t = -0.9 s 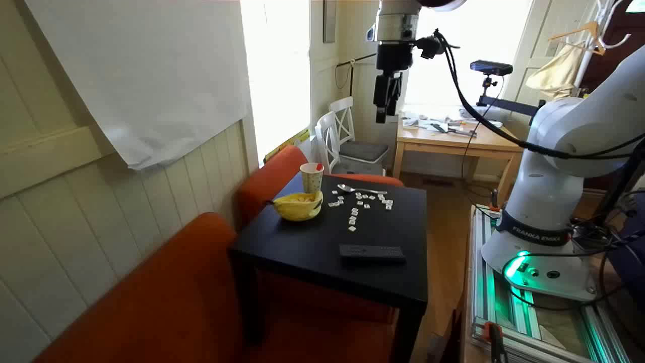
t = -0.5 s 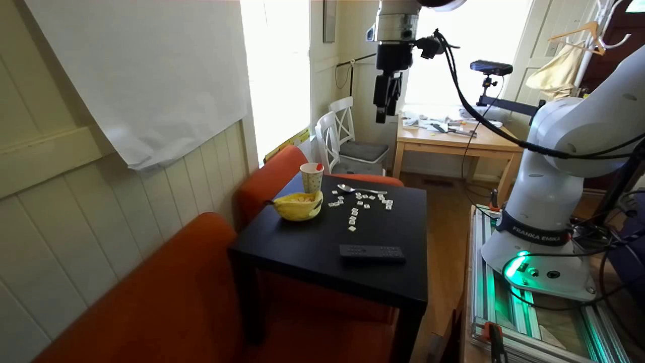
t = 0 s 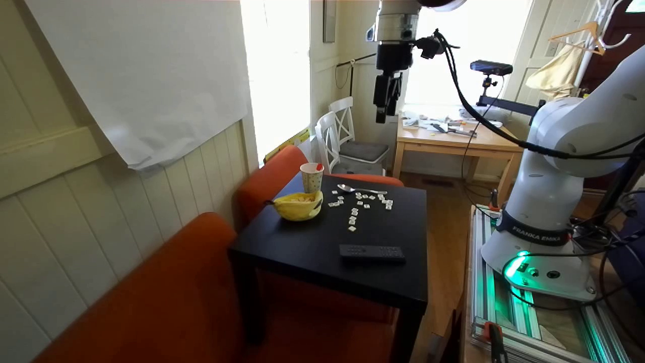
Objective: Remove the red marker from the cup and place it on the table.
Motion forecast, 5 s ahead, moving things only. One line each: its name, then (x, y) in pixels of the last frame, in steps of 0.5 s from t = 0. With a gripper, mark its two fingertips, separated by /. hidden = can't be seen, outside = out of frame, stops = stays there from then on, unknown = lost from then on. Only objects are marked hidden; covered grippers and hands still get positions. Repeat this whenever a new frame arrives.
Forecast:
gripper: (390, 115)/(381, 122) (385, 116)/(373, 123) (359, 120)/(346, 130) (342, 130)/(337, 142) (339, 135)/(335, 147) (329, 142)/(325, 155) (321, 150)/(318, 163) (318, 149)/(319, 161) (318, 154)/(321, 165) (318, 158)/(321, 167) (317, 160)/(320, 168)

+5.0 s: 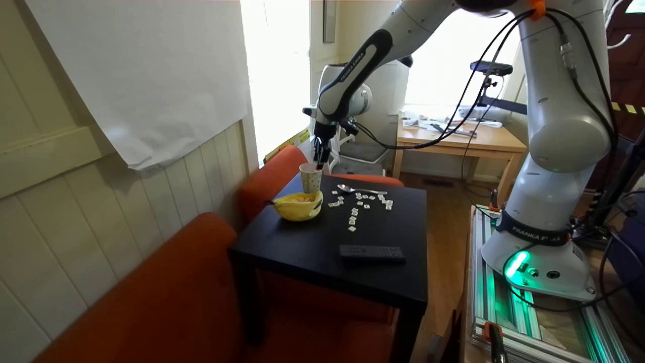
red marker: (313, 177) (312, 177) (311, 176) (312, 167) (312, 147) (321, 141) (323, 156) (322, 170) (324, 180) (326, 184) (326, 185)
gripper: (317, 160)/(320, 168) (316, 161)/(318, 167) (317, 163)/(317, 165) (319, 155)/(320, 156) (321, 133)/(320, 134) (330, 129)/(329, 130) (332, 145)/(331, 146) (333, 162)/(332, 163) (331, 170)/(329, 171) (334, 180)/(332, 181) (337, 170)/(333, 173)

